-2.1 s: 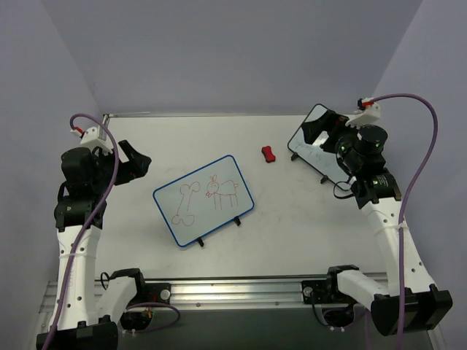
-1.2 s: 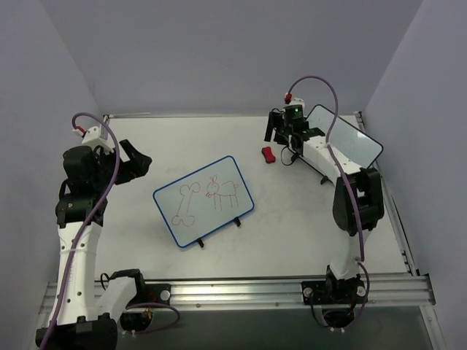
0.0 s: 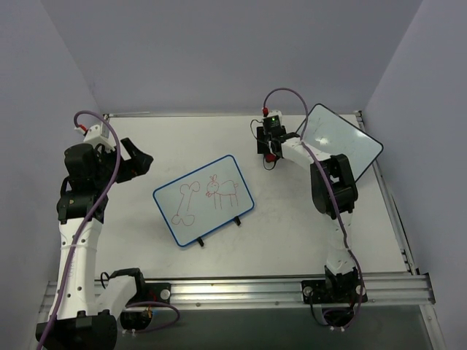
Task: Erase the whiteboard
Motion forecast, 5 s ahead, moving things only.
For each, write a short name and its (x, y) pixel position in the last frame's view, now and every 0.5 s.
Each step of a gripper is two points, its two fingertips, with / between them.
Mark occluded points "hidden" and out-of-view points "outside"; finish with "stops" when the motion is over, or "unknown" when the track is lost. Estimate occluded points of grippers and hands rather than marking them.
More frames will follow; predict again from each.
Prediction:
robot's left gripper: (129, 164)/(152, 157) (130, 165)/(152, 158) (130, 165)/(152, 158) (130, 165)/(151, 158) (127, 177)/(144, 162) (129, 176)/(143, 159) (152, 149)/(162, 143) (179, 163)/(179, 163) (188, 166)/(188, 166) stops
robot's right gripper: (262, 148)/(271, 148) (264, 152)/(272, 151) (265, 152)/(271, 151) (266, 152)/(269, 151) (266, 153)/(269, 153) (259, 144)/(262, 143) (227, 167)/(231, 166) (219, 180)/(222, 179) (218, 180)/(222, 179) (204, 193)/(207, 192) (217, 178)/(220, 177)

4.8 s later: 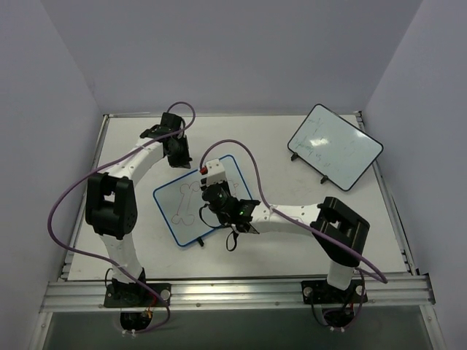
robot's right gripper: (210, 186)/(212, 185) (222, 174)/(225, 174) (214, 182)/(216, 181) (204, 190)/(207, 189) (226, 182)/(229, 181) (228, 181)/(231, 180) (206, 181)/(209, 180) (212, 176)/(220, 173) (235, 173)/(243, 170) (231, 180)/(240, 176) (230, 182)/(238, 178)

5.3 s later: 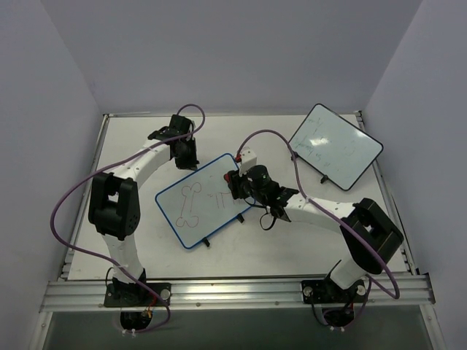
red bone-shaped eraser: (233, 181) (232, 181) (228, 180) (220, 179) hidden hidden hidden hidden hidden hidden hidden
robot's right gripper: (228, 185)/(236, 181) (226, 183)/(234, 179) (225, 184)/(230, 181) (210, 180)/(215, 177) (205, 181)/(210, 178) (221, 172)/(226, 170) (210, 186)/(215, 184) (204, 200)/(208, 197) (233, 187)/(238, 186) (236, 180)/(241, 178) (228, 172)/(232, 171)

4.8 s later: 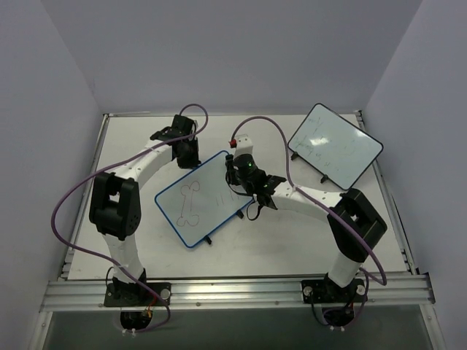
robot's right gripper: (228, 170)/(233, 169) (233, 183)/(237, 182) (234, 191)/(238, 190) (222, 176)/(227, 175) (232, 187)/(237, 186) (238, 189)/(243, 188) (232, 176)/(237, 175) (242, 190)/(247, 189) (236, 193)/(240, 191) (234, 198)/(239, 196) (242, 190)/(246, 189)

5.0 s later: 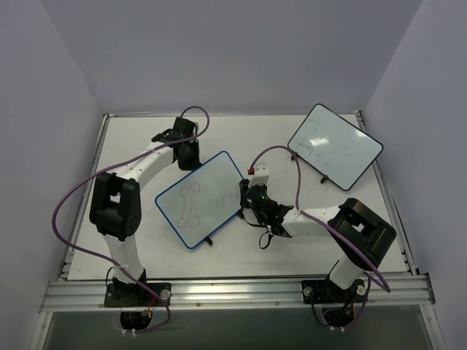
red bone-shaped eraser: hidden (220, 190) (210, 195) (235, 186) (215, 194) (217, 194) (239, 190) (244, 190) (216, 190) (210, 195) (215, 199)
robot's right gripper: (242, 190)/(246, 189) (219, 190)/(223, 189) (206, 196)/(210, 194) (233, 187)/(237, 186) (209, 197)/(214, 195) (213, 196)/(218, 194) (235, 191)/(240, 190) (241, 192)/(245, 192) (207, 193)/(212, 192) (203, 199)/(208, 198) (210, 201)/(214, 200)

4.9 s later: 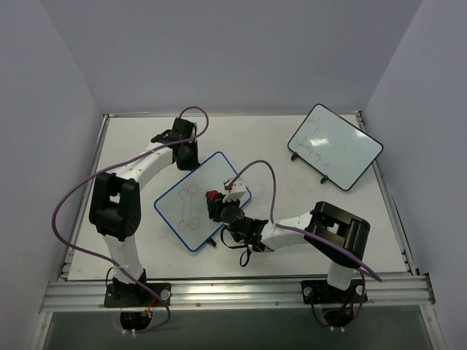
red bone-shaped eraser: (215, 199) (220, 197) (228, 197) (232, 198) hidden hidden hidden hidden hidden hidden hidden
robot's left gripper: (197, 170)/(197, 170) (197, 170)/(197, 170) (197, 170)/(197, 170) (194, 170)/(196, 170) (172, 172)/(173, 171) (169, 184)/(169, 184) (170, 185)/(170, 185) (173, 184)/(173, 184) stops
robot's right gripper: (210, 201)/(214, 200) (216, 198)/(220, 198) (224, 199)/(228, 199) (228, 201)/(232, 201) (219, 195)/(224, 194) (205, 185)/(210, 183) (196, 190)/(201, 188) (184, 198)/(189, 196) (189, 197)/(194, 195) (211, 186)/(216, 185) (184, 197)/(189, 195)

